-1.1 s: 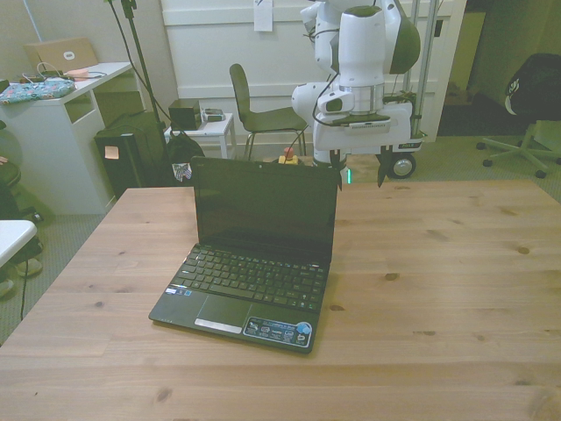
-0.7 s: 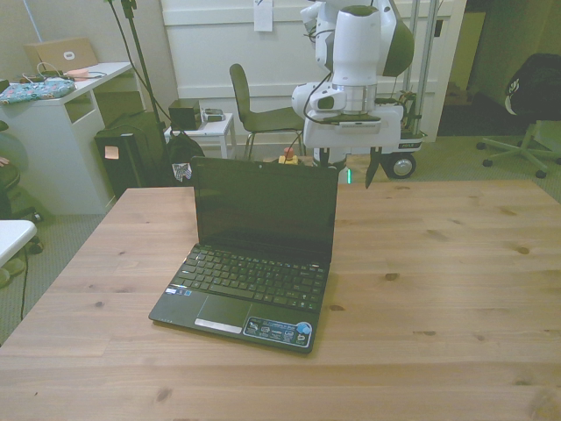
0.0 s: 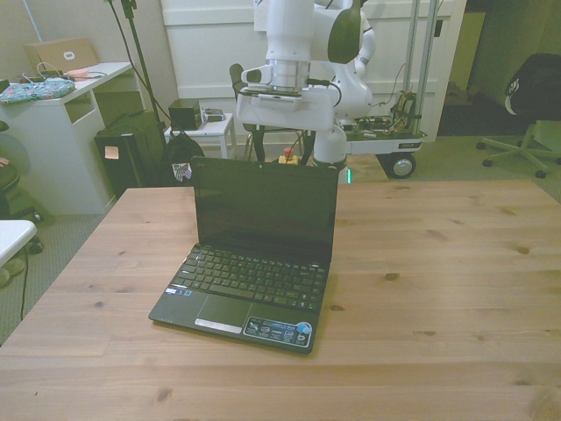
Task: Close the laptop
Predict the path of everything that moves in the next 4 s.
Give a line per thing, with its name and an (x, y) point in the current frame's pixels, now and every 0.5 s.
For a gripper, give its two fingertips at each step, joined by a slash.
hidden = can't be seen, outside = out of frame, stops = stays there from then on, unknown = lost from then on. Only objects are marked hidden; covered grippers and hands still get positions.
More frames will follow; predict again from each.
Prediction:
black laptop: (252, 254) (252, 254) (252, 254) (251, 255) (251, 255) (249, 261) (245, 275) (241, 294) (240, 296)
robot gripper: (262, 170)/(302, 173) (253, 176)/(294, 180) (259, 176)/(293, 178) (262, 173)/(280, 175) (251, 172)/(259, 173) (231, 187)/(235, 187) (208, 217)/(213, 218) (191, 256)/(196, 257) (186, 274)/(190, 275)

